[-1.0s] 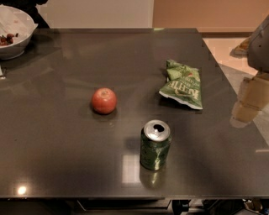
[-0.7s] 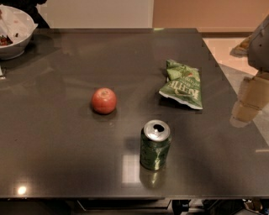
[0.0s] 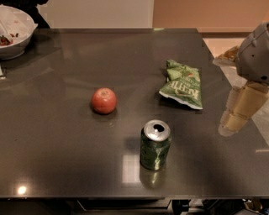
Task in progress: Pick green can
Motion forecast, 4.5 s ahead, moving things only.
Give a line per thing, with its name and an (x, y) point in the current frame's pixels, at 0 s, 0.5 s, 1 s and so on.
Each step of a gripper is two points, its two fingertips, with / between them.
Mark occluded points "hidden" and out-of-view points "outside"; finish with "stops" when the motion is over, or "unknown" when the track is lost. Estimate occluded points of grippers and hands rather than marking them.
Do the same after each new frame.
green soda can: (155, 145) (155, 145) (155, 145) (155, 145) (155, 145) (155, 145) (155, 145) (164, 129) (174, 113) (179, 91)
robot gripper: (213, 62)/(223, 134) (193, 74)/(207, 147) (174, 87)/(191, 162) (159, 97)/(177, 172) (146, 105)/(166, 181) (141, 116)/(155, 172) (140, 126)/(148, 159) (149, 111)/(156, 142) (158, 96)/(165, 125) (163, 72)/(170, 102)

